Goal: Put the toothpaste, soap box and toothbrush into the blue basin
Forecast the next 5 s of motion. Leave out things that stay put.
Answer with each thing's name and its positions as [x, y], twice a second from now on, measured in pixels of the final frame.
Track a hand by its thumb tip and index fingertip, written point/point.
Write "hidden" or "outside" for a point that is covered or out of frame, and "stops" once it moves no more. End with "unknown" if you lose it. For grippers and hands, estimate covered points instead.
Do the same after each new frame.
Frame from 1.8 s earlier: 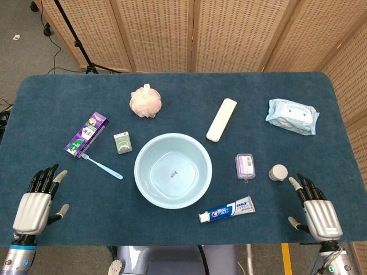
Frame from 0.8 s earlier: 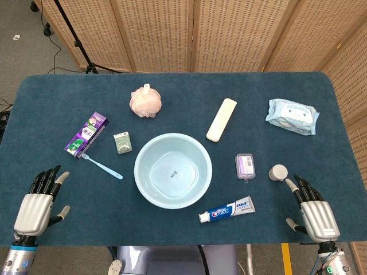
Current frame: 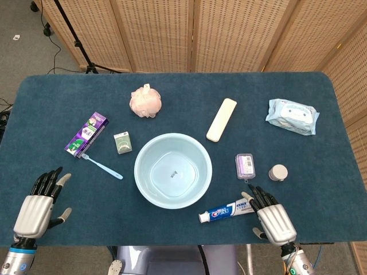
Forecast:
blue and white toothpaste tube: [227, 210] [227, 210] [227, 210] [227, 210] [227, 211] [228, 213] [231, 211] [232, 204] [231, 193] [226, 185] [213, 185]
right robot hand: [253, 229]/[242, 193] [241, 226]/[229, 192] [234, 228]/[222, 197] [226, 229]/[215, 200] [223, 225]/[214, 202] [221, 223]/[217, 209] [224, 220]/[221, 208] [228, 213]/[226, 202] [232, 204]/[230, 193] [231, 200]/[227, 187] [217, 201]/[212, 188]

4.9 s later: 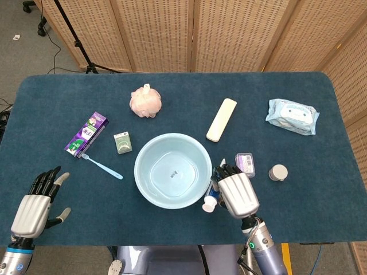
blue and white toothpaste tube: [217, 186] [198, 184] [188, 184] [182, 189] [176, 187] [177, 183] stops
left robot hand: [69, 209]/[69, 173] [70, 209]/[69, 174] [72, 211]/[72, 175] [72, 210]/[71, 175] [73, 211]/[73, 175] [73, 211]/[74, 176] [75, 211]/[76, 176] [77, 212]/[79, 177] [80, 202]/[82, 167] [90, 176]/[93, 141] [110, 162]/[114, 130]
right robot hand: [221, 201]/[216, 188] [202, 199]/[197, 187] [192, 199]/[186, 187] [188, 202]/[179, 184] [196, 192]/[185, 166] [225, 185]/[216, 157] [267, 196]/[264, 164] [287, 213]/[288, 181] [289, 211]/[290, 180] [289, 211]/[289, 179] [292, 209]/[293, 177]

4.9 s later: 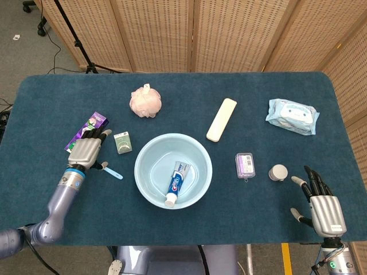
small green soap box: [123, 143] [123, 143] [122, 144] [120, 146] [120, 143] [125, 135] [159, 150] [169, 165] [164, 170] stops
left robot hand: [107, 163]/[111, 131] [122, 158]/[126, 127] [124, 159]/[129, 133] [123, 157]/[127, 138] [122, 155]/[127, 135] [128, 146]/[131, 124] [160, 163]/[166, 140] [169, 176]/[179, 151] [162, 179]/[175, 150] [140, 169]/[151, 143] [106, 167]/[114, 150]
right robot hand: [291, 209]/[292, 178] [295, 206]/[298, 175] [298, 205]/[301, 174] [299, 205]/[302, 173] [298, 205]/[302, 173] [298, 205]/[302, 173] [299, 205]/[304, 173] [300, 205]/[305, 173] [299, 205]/[304, 173] [298, 205]/[302, 174] [296, 206]/[299, 175]

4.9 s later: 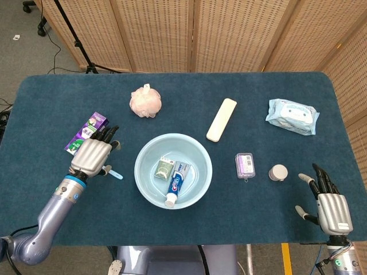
light blue toothbrush: [103, 166] [103, 166] [103, 166] [103, 166] [103, 166] [103, 166] [103, 166] [102, 168] [102, 169] [104, 164] [105, 156]
left robot hand: [110, 166]/[119, 148] [88, 171]/[94, 157] [91, 168]/[94, 159] [93, 169]/[96, 161] [95, 168]/[98, 161] [96, 169]/[98, 162] [96, 168]/[99, 163] [96, 168]/[99, 164] [96, 168]/[99, 164] [99, 163]/[100, 159] [99, 155]/[101, 151]

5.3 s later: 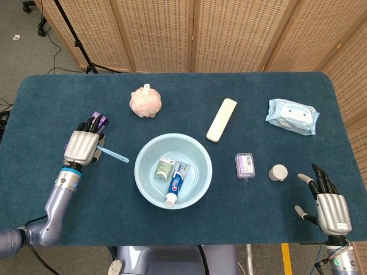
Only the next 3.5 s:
light blue toothbrush: [106, 151] [111, 145] [139, 145] [169, 161] [177, 163] stops
left robot hand: [100, 150]/[102, 146] [104, 144]/[106, 139] [133, 144]/[135, 139] [160, 159]/[164, 150] [157, 164]/[167, 137] [127, 161]/[134, 128] [84, 185]/[89, 148] [66, 206]/[71, 168]

